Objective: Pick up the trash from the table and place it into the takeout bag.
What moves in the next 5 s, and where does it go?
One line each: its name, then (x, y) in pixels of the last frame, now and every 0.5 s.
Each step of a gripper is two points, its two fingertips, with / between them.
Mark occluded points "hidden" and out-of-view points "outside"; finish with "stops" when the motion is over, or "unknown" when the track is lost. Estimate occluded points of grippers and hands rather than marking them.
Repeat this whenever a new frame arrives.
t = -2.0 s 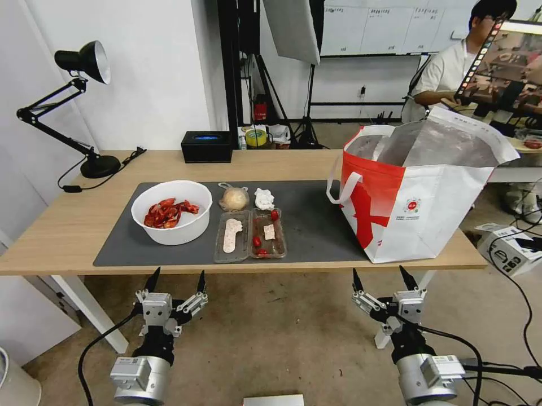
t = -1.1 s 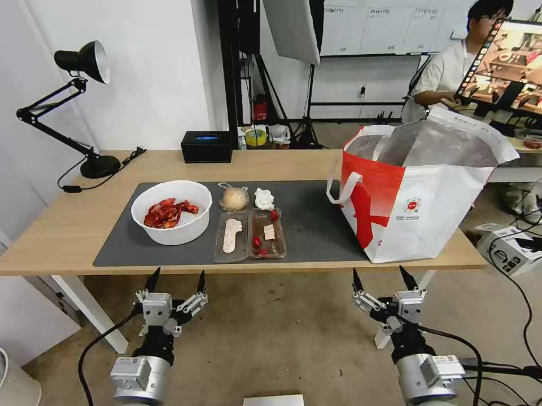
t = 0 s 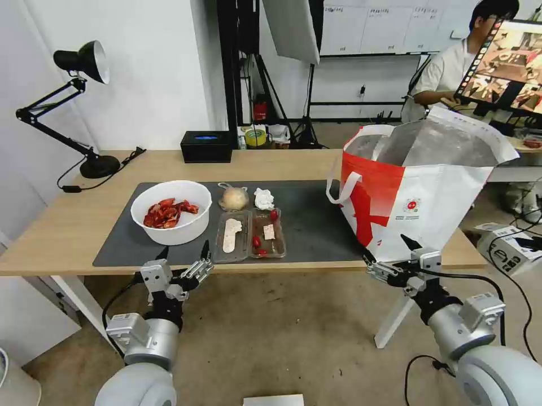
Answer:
clear plastic clamshell box: (250, 236) (250, 236) (250, 236) (250, 236) (250, 236) (250, 236) (250, 236) (250, 236) (251, 234) (257, 229) (260, 230)
robot's left gripper: (166, 249)/(208, 242) (177, 254)/(215, 244) (208, 264)/(225, 236) (220, 267)/(235, 239) (242, 269)/(258, 241) (247, 265)/(263, 238) (243, 265)/(259, 239) (240, 264)/(256, 238) (233, 262)/(247, 235) (230, 238)/(241, 211) (246, 234)/(258, 208)
robot's right gripper: (403, 238)/(361, 246) (397, 239)/(356, 247) (386, 241)/(347, 249) (382, 243)/(344, 251) (382, 244)/(344, 252) (386, 244)/(348, 252) (386, 246)/(348, 254) (386, 248)/(347, 256) (384, 250)/(346, 258) (383, 250)/(345, 258) (388, 253)/(349, 261)

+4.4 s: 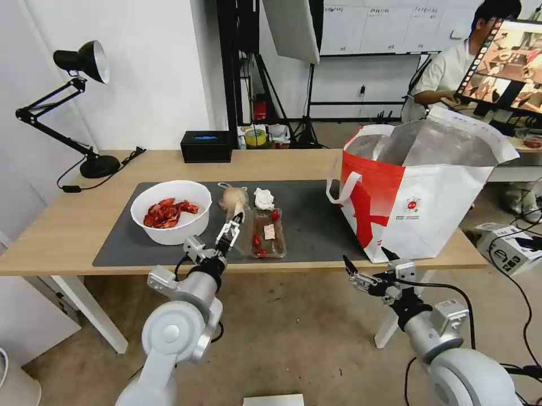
clear plastic clamshell box: (256, 229) (259, 230) (263, 231) stops
robot's left gripper: (231, 243)/(243, 216) (241, 234)/(253, 208) (263, 231)/(278, 207) (257, 212)/(283, 212) (272, 221)/(279, 228) (281, 234)/(281, 234) (274, 236)/(274, 236) (271, 236)/(272, 237) (265, 240)/(265, 240) stops
robot's right gripper: (383, 250)/(345, 258) (386, 252)/(347, 260) (397, 256)/(357, 263) (395, 257)/(356, 262) (379, 241)/(348, 237) (356, 223)/(335, 211) (325, 220)/(307, 205) (302, 228)/(281, 213) (289, 226)/(267, 211) (284, 232)/(261, 219) (281, 232)/(257, 218)

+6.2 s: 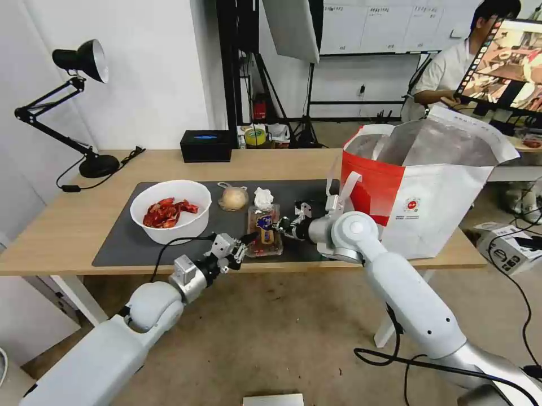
clear plastic clamshell box: (264, 231) (277, 206) (326, 142) (381, 103) (387, 123) (392, 139) hidden hidden hidden hidden hidden
robot's left gripper: (255, 233)/(255, 233) (225, 232)/(230, 235) (208, 231)/(231, 242) (206, 231)/(238, 246) (207, 232)/(239, 248) (208, 233)/(240, 248) (206, 230)/(239, 246) (204, 227)/(237, 242) (183, 231)/(217, 244) (159, 253)/(194, 263) (147, 274)/(183, 282)
robot's right gripper: (270, 227)/(270, 227) (278, 211)/(278, 211) (334, 122)/(334, 122) (415, 98)/(415, 98) (404, 127)/(404, 127) (403, 140)/(399, 138) (411, 145)/(393, 132) (395, 122)/(366, 116) (363, 178)/(332, 191) (372, 233)/(338, 240) (374, 259)/(341, 263)

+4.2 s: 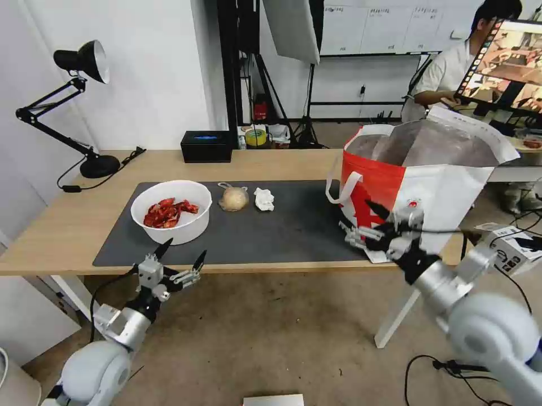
robot's left gripper: (173, 239)/(208, 251) (151, 261)/(187, 270) (147, 277)/(182, 286) (153, 271)/(188, 281) (154, 271)/(189, 281) (157, 269)/(192, 280) (157, 271)/(192, 281) (155, 267)/(190, 278) stops
robot's right gripper: (364, 199)/(332, 210) (375, 249)/(341, 254) (370, 267)/(337, 271) (362, 273)/(330, 276) (358, 268)/(326, 272) (332, 220)/(302, 225) (298, 190)/(270, 195) (280, 187)/(252, 191) (282, 195)/(255, 199) (277, 200)/(250, 205) (270, 203)/(250, 207)

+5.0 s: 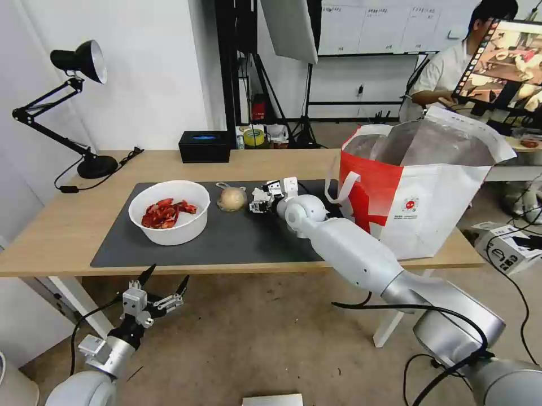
crumpled white tissue: (262, 199) (262, 198) (282, 178) (331, 130) (375, 95) (398, 114) (412, 125) hidden hidden hidden hidden
robot's left gripper: (154, 267)/(189, 277) (153, 267)/(188, 278) (156, 265)/(191, 276) (157, 264)/(193, 276) (160, 264)/(196, 276) (167, 263)/(202, 277) (166, 264)/(201, 278) (165, 259)/(200, 273) (161, 258)/(197, 271) (157, 262)/(194, 274) (156, 268)/(191, 279)
robot's right gripper: (270, 203)/(250, 207) (263, 206)/(257, 207) (268, 197)/(268, 197) (290, 160)/(290, 160) (390, 109)/(390, 109) (421, 133)/(418, 133) (432, 130)/(408, 130) (428, 126)/(390, 125) (370, 149)/(337, 159) (357, 211)/(325, 222) (364, 264)/(330, 271)

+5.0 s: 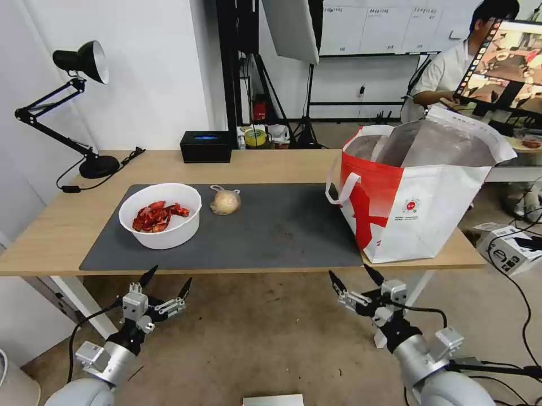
plastic-wrapped round bun: (225, 201) (225, 201) (225, 201) (225, 201) (225, 201) (225, 201) (225, 201) (225, 201) (224, 201) (225, 198) (248, 176)
robot's left gripper: (156, 268)/(191, 279) (153, 270)/(189, 281) (152, 271)/(188, 283) (152, 269)/(188, 281) (145, 270)/(181, 281) (144, 270)/(179, 281) (146, 269)/(182, 279) (146, 268)/(182, 279) (149, 270)/(185, 281) stops
robot's right gripper: (364, 264)/(330, 271) (363, 277)/(330, 283) (362, 278)/(330, 283) (328, 229)/(299, 236) (285, 187)/(257, 195) (263, 180)/(235, 185) (245, 185)/(219, 191) (237, 190)/(212, 199) (235, 192)/(211, 203) (230, 197)/(217, 203) (243, 170)/(241, 171)

